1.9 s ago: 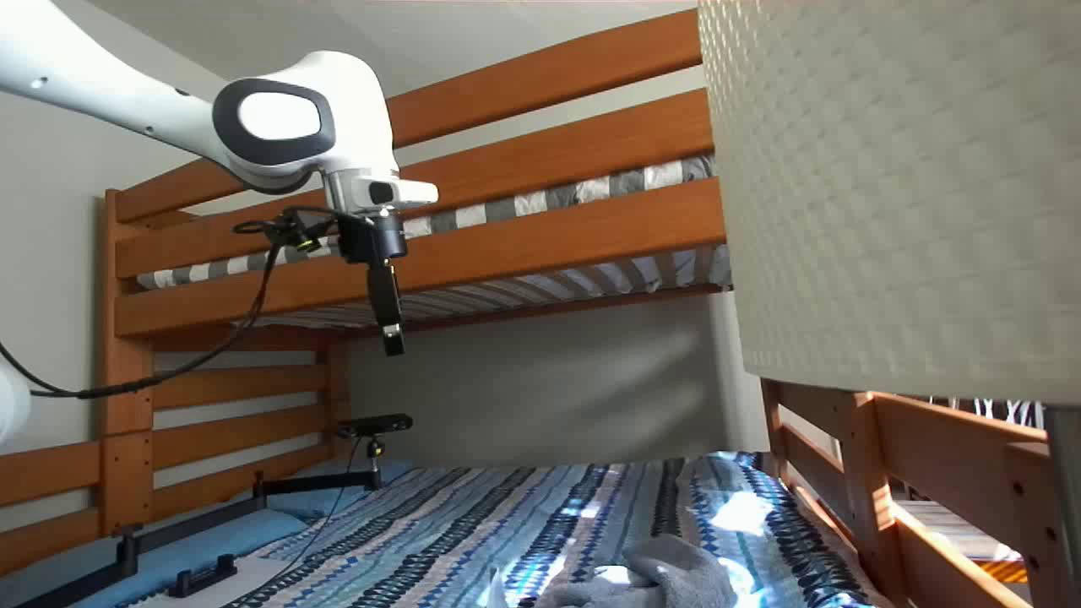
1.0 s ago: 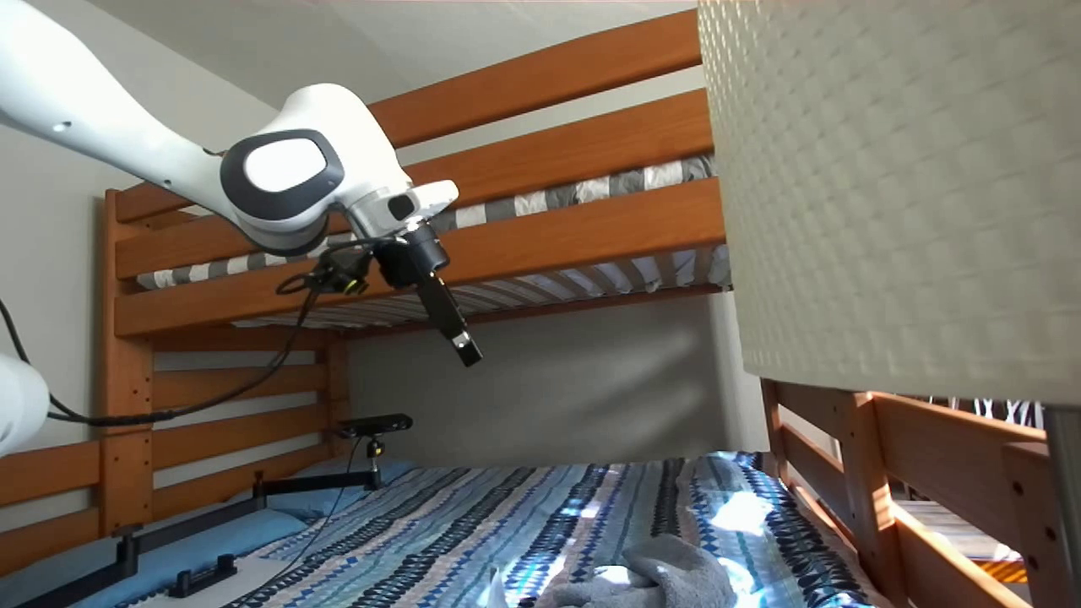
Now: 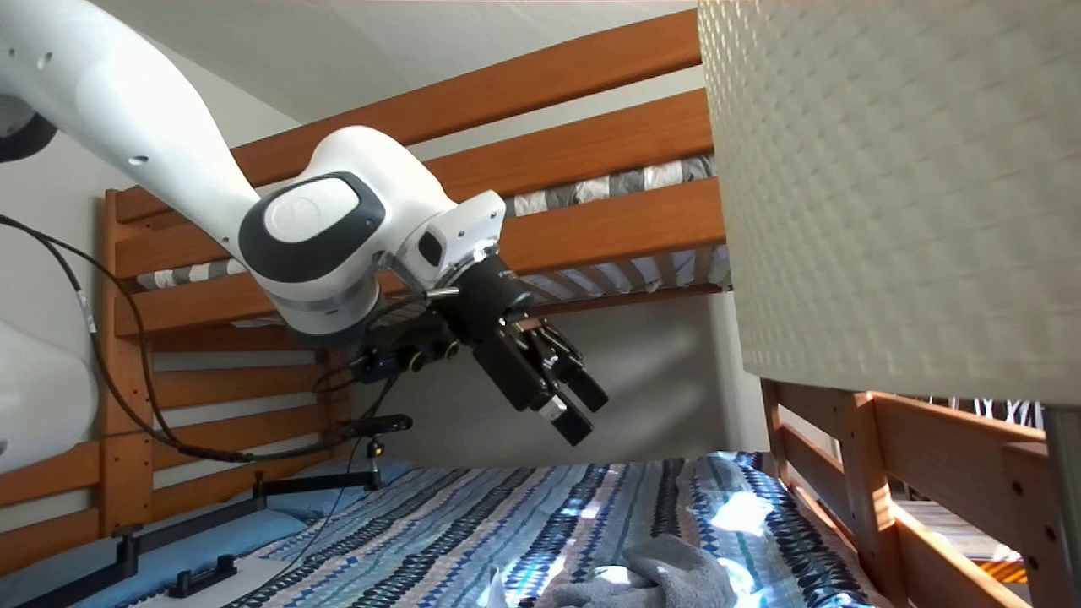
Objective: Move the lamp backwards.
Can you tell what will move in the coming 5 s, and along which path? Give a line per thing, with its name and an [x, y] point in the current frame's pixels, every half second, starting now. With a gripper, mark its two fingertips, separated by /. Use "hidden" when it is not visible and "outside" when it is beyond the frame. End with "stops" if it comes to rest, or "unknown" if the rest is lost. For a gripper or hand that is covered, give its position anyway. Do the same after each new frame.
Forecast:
gripper: [584, 434]/[600, 406] [635, 452]/[657, 412] [672, 441]/[685, 402] [737, 498]/[726, 448] [792, 545]/[757, 481] [878, 565]/[817, 491] [968, 546]/[882, 482] [1027, 593]/[927, 515] outside/[972, 529] outside/[1024, 517] outside

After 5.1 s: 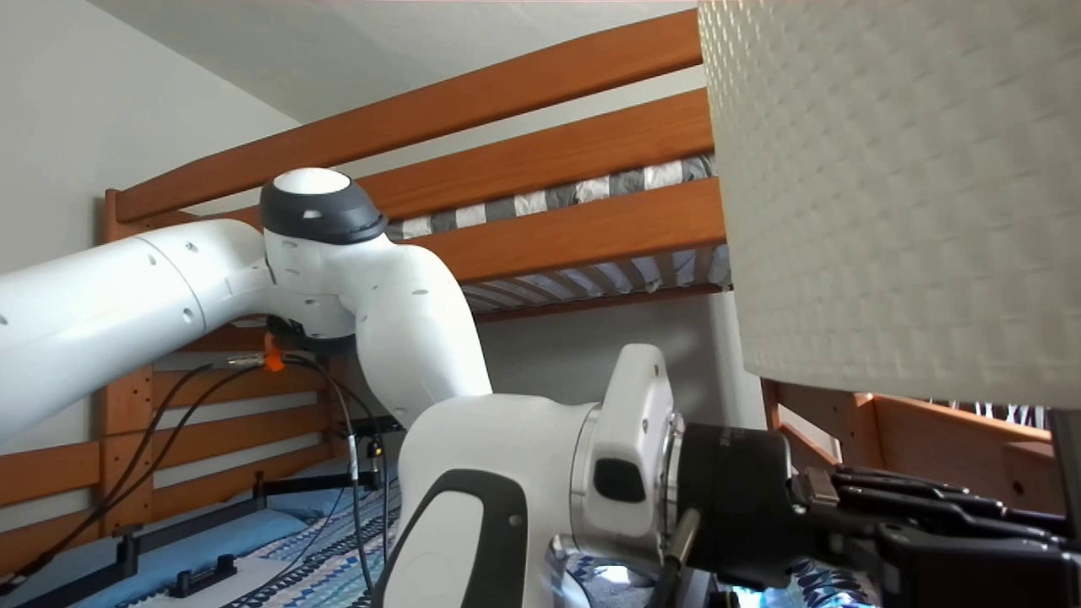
lamp with cream shade: [909, 206] [910, 206] [911, 208] [914, 209] [919, 207] [925, 200] [930, 193] [930, 186] [937, 189] stops

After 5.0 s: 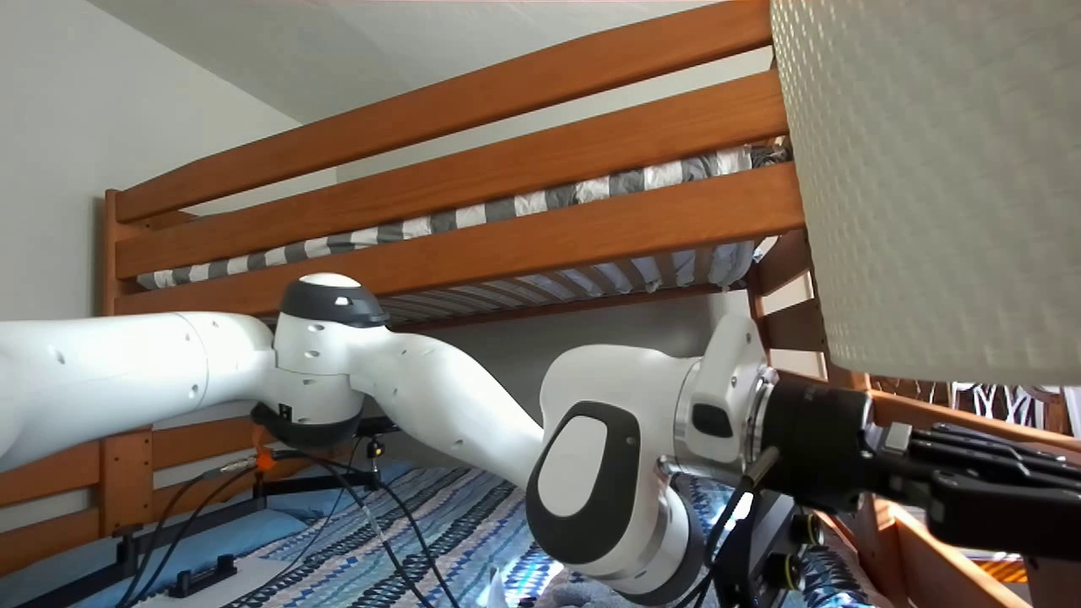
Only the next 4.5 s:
lamp with cream shade: [946, 187] [947, 186] [948, 186] [960, 177] [966, 173] [950, 185] stops
gripper: outside outside outside outside outside outside/[1024, 541] [995, 601]/[958, 571] [732, 479]/[749, 482] [563, 350]/[607, 370] [492, 311]/[543, 335]

